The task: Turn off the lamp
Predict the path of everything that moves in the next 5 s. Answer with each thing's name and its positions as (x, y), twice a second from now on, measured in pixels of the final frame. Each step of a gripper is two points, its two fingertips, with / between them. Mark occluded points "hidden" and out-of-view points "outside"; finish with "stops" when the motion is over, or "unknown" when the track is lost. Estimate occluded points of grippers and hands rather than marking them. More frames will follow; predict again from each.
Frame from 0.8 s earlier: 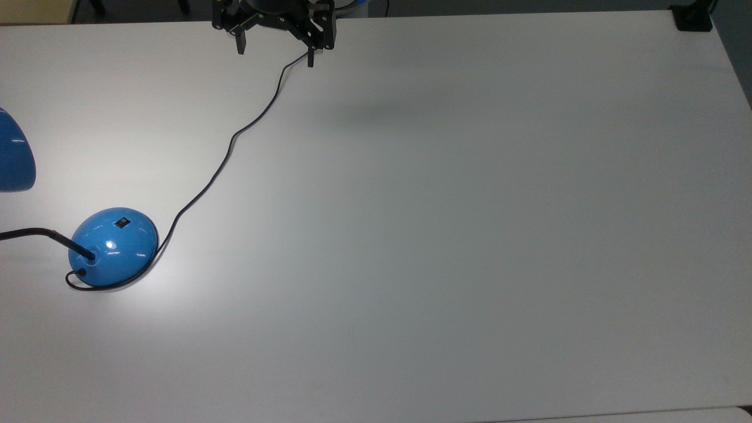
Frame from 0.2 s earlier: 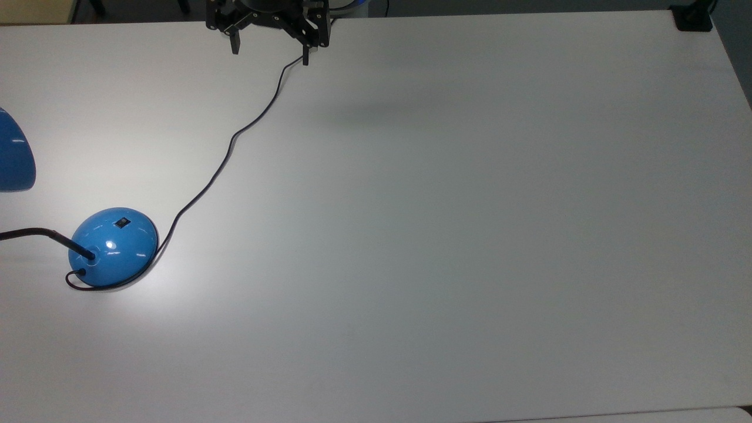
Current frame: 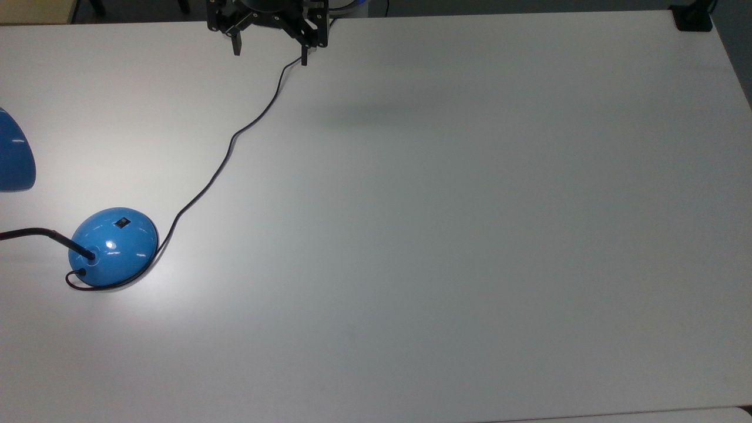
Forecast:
gripper: (240, 50)/(301, 59) (266, 60)/(276, 61) (265, 60)/(265, 60) (211, 84)/(212, 84) (134, 139)/(134, 139) (120, 193)/(121, 193) (129, 210)/(129, 211) (128, 217)/(129, 217) stops

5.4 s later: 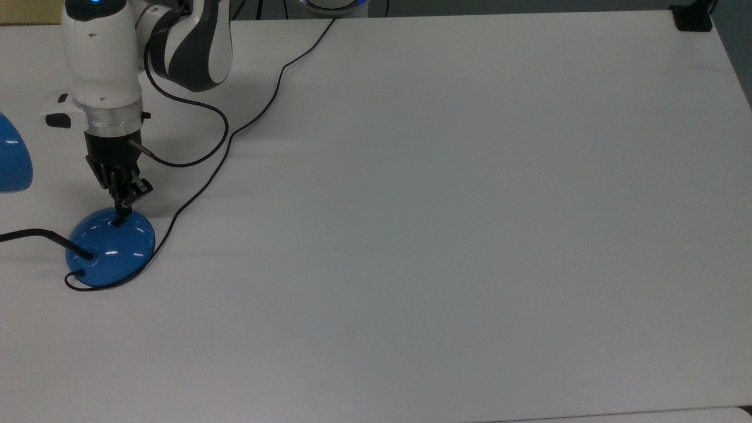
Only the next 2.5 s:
gripper: (124, 214)/(124, 215) (208, 173)/(209, 173) (272, 101)/(273, 101) (288, 68)/(307, 69) (265, 57)/(322, 61) (253, 52)/(320, 57)

